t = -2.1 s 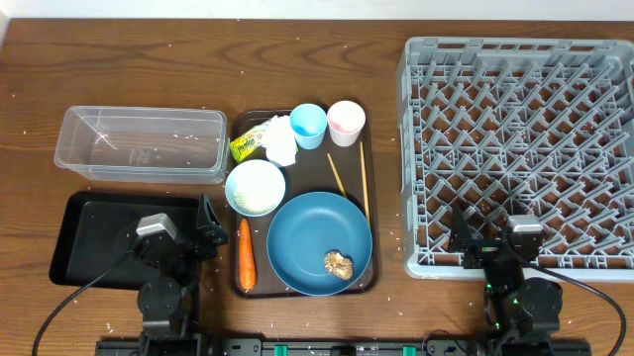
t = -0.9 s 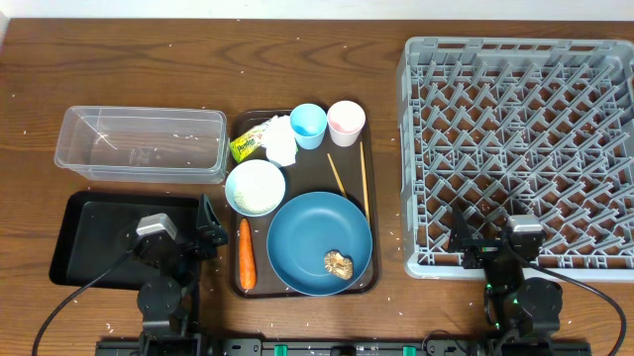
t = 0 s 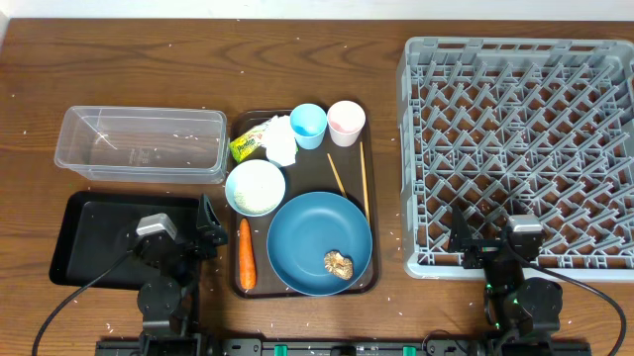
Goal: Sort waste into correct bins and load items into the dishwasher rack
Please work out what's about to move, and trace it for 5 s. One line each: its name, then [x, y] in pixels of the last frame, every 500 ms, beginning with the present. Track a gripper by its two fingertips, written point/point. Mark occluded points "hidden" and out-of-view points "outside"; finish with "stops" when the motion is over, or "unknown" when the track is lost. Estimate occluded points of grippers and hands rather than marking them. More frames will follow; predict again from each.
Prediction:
light blue cup: [308, 126] [308, 126] [308, 126] [308, 126] [308, 126] [308, 126] [308, 126] [306, 126] [307, 125] [332, 120] [364, 132]
left gripper: [204, 195]/[208, 202] [208, 188]/[213, 198] [213, 181]/[217, 194] [223, 159]/[229, 173] [245, 131]/[249, 147] [278, 114]/[281, 134] [289, 109]/[294, 122] [288, 117]/[297, 123] [289, 124]/[300, 124] [314, 110]/[319, 115] [343, 110]/[346, 121]
right gripper: [455, 211]/[459, 205] [458, 215]/[461, 206] [461, 220]/[463, 207] [451, 198]/[453, 186] [438, 171]/[441, 161] [437, 168]/[440, 158] [436, 172]/[440, 162] [436, 172]/[440, 162] [435, 171]/[438, 161] [414, 152]/[417, 143] [399, 163]/[415, 110]

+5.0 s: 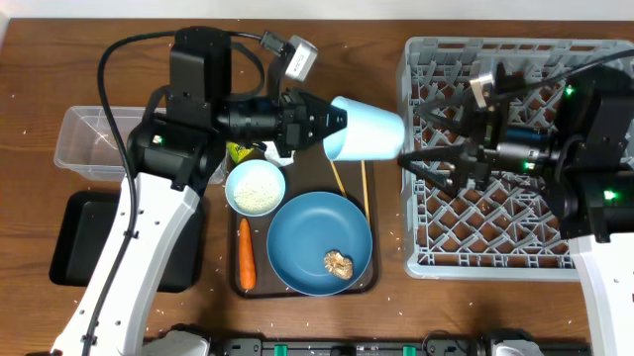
light blue cup: [364, 131] [367, 139] [367, 139] [389, 137] [499, 137] [568, 177] [593, 212] [582, 214] stops
left gripper: [344, 110]/[347, 121] [341, 113]/[342, 128] [338, 109]/[338, 133] [335, 102]/[335, 133] [327, 96]/[333, 119] [325, 95]/[333, 115] [325, 95]/[333, 115] [328, 98]/[335, 113] [333, 105]/[339, 113] [333, 114]/[342, 123] [326, 125]/[338, 127]
right gripper: [398, 160]/[416, 110] [384, 184]/[396, 117] [368, 182]/[388, 119] [386, 169]/[409, 121] [489, 156]/[515, 136] [558, 178]/[581, 167] [596, 214]/[603, 190] [599, 228]/[587, 184] [576, 205]/[565, 170] [521, 173]/[517, 160] [519, 177]/[515, 166]

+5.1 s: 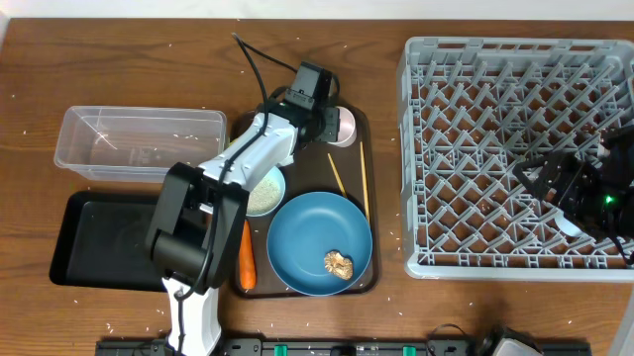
pink cup: [339, 127] [353, 130] [368, 133] [367, 146] [367, 142] [410, 133] [505, 140] [612, 178] [632, 204] hidden [626, 200]
left gripper: [325, 128]/[337, 128] [334, 121]/[341, 126] [343, 114]/[346, 124] [338, 118]/[338, 131] [337, 117]/[336, 131] [348, 121]/[350, 134] [356, 124]/[361, 137] stops
right gripper: [518, 178]/[514, 167] [488, 169]/[501, 146] [459, 159]/[488, 125] [409, 176]/[425, 115] [370, 177]/[387, 117] [403, 161]/[433, 121] [491, 153]/[524, 135] [579, 160]/[600, 151] outside outside outside

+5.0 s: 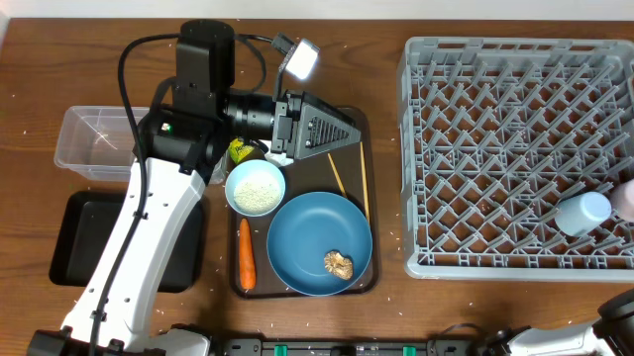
crumpled white napkin: [279, 140] [279, 140] [279, 140] [279, 140] [279, 142] [277, 144] [272, 141] [275, 140] [279, 142] [237, 142] [201, 144]
yellow-green snack wrapper: [255, 138] [255, 138] [255, 138] hidden [255, 138] hidden hidden hidden [304, 160] [313, 161] [313, 161]
left gripper: [356, 124]/[361, 136] [356, 124]/[361, 136] [320, 125]/[323, 138] [274, 122]/[274, 144] [280, 127]/[278, 145] [282, 139]/[280, 149] [279, 137]/[277, 145] [283, 135]/[280, 143] [287, 137]/[284, 145] [244, 133]/[242, 141] [214, 125]/[213, 138]
right gripper: outside outside [579, 152]/[576, 135] [503, 163]/[499, 150] [489, 169]/[484, 157] stops

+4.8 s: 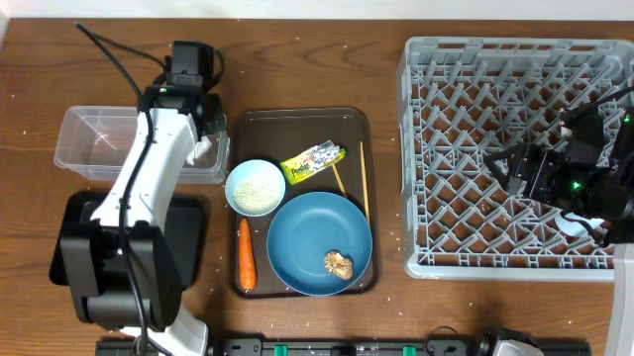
yellow-green snack wrapper: [313, 161] [313, 161] [313, 161] [318, 169] [321, 169] [323, 169] hidden [178, 134] [173, 140] [168, 147] hidden
left gripper: [204, 130]/[203, 137] [229, 118]/[228, 138] [326, 144]/[315, 165] [329, 159]/[323, 168] [332, 162]/[327, 169] [325, 158]/[321, 164] [303, 142]/[299, 148] [223, 128]/[218, 133] [172, 121]/[162, 127] [201, 125]/[191, 140] [251, 143]/[249, 163]

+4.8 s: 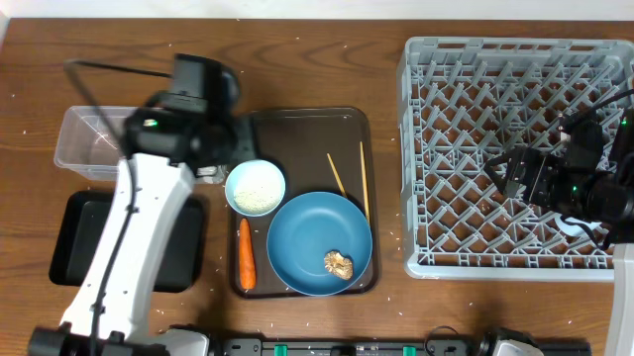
small light blue bowl: [255, 188] [255, 188] [255, 188] [255, 188] [255, 178] [255, 173] [203, 183] [165, 202] [153, 210] [142, 208] [141, 208]
white rice: [257, 192] [257, 192] [257, 192] [257, 192] [257, 182] [256, 178] [204, 187] [165, 209] [154, 236] [148, 253] [150, 255]
left gripper: [245, 136]/[245, 159] [260, 152]/[255, 169] [275, 168]/[265, 178] [283, 179]/[272, 183] [284, 173]/[275, 177] [284, 170]/[275, 174] [230, 166]/[221, 173] [175, 179]/[168, 188] [150, 196]/[145, 206] [138, 205]/[134, 215] [140, 206]/[135, 217]

